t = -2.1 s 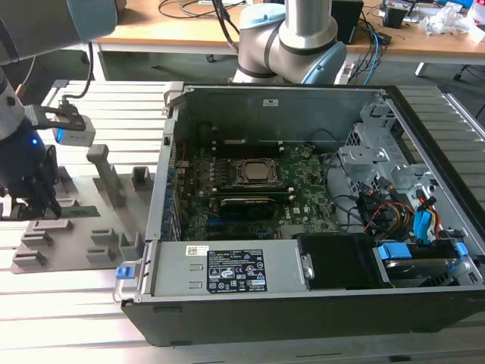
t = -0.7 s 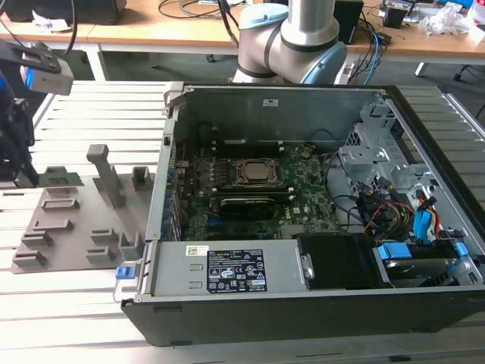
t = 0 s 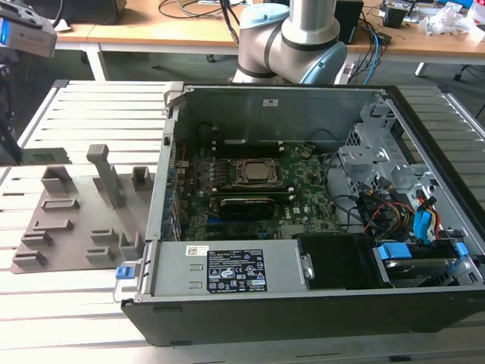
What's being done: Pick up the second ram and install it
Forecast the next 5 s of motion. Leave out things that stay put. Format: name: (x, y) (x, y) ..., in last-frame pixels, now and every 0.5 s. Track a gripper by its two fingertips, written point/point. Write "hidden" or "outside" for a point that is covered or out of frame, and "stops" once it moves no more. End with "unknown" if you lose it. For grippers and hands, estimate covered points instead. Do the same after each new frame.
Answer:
green RAM stick: (12, 158) (15, 157) (25, 156) (45, 156) (65, 155) (86, 155) (106, 155) (136, 155) (156, 154) (180, 155) (206, 157)
gripper: (24, 174)/(23, 176) (23, 173)/(22, 175) (35, 172)/(34, 175) (56, 172)/(55, 174) (77, 171)/(76, 174) (99, 171)/(98, 173) (112, 170)/(112, 173) (138, 170)/(138, 172) (162, 168)/(162, 170) (184, 167)/(184, 170) (205, 169)/(205, 171)

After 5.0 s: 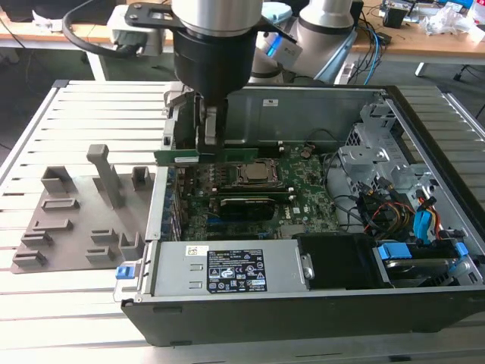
green RAM stick: (206, 157) (221, 160) (236, 162) (251, 165) (263, 168) (271, 169) (273, 164) (275, 161) (276, 163) stops
gripper: (205, 169)/(205, 171) (222, 173)/(222, 175) (236, 175)/(237, 177) (251, 176)/(251, 178) (260, 179)/(260, 181) (269, 178)/(269, 181) (270, 172)/(271, 174) (270, 168)/(271, 170) (270, 170)/(270, 172) (274, 171)/(274, 173) (273, 173)/(274, 175)

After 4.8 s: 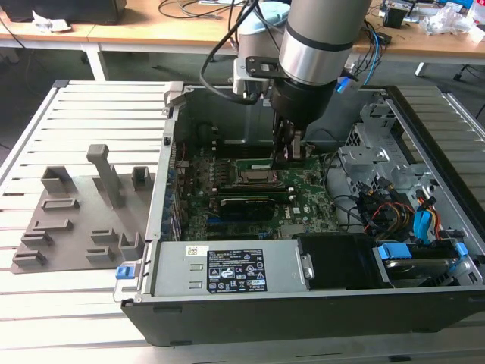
green RAM stick: (277, 165) (276, 168) (274, 171) (274, 171) (271, 171) (265, 173) (261, 176) (259, 178) (258, 180) (257, 182) (256, 184)
gripper: (274, 171)/(274, 173) (273, 175)/(273, 177) (271, 176)/(271, 178) (271, 176)/(271, 178) (270, 176)/(270, 178) (265, 175)/(266, 177) (261, 180)/(261, 182) (258, 183)/(258, 185) (256, 186)/(256, 188) (254, 190)/(254, 192) (254, 190)/(254, 192)

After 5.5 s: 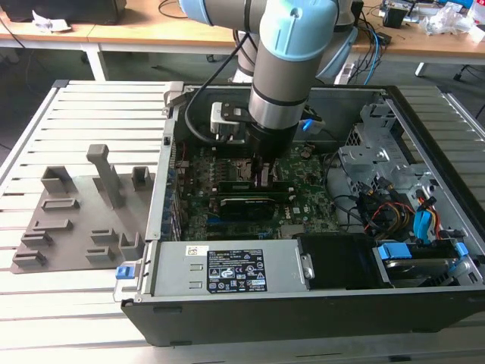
gripper: (253, 191)/(253, 193) (253, 191)/(253, 193) (253, 191)/(254, 193) (253, 192)/(253, 193) (253, 191)/(253, 193) (253, 192)/(253, 194) (254, 188)/(254, 193) (255, 176)/(255, 181) (255, 174)/(255, 174) stops

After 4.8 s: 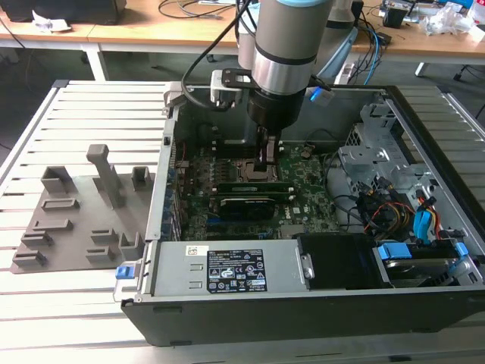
gripper: (258, 174)/(258, 174) (258, 174)/(258, 174) (266, 178)/(266, 178) (280, 185)/(280, 185) (279, 189)/(279, 189) (278, 186)/(278, 186) (261, 187)/(261, 187) (239, 187)/(239, 187) (226, 188)/(226, 188) (226, 190)/(226, 190) (230, 186)/(230, 186)

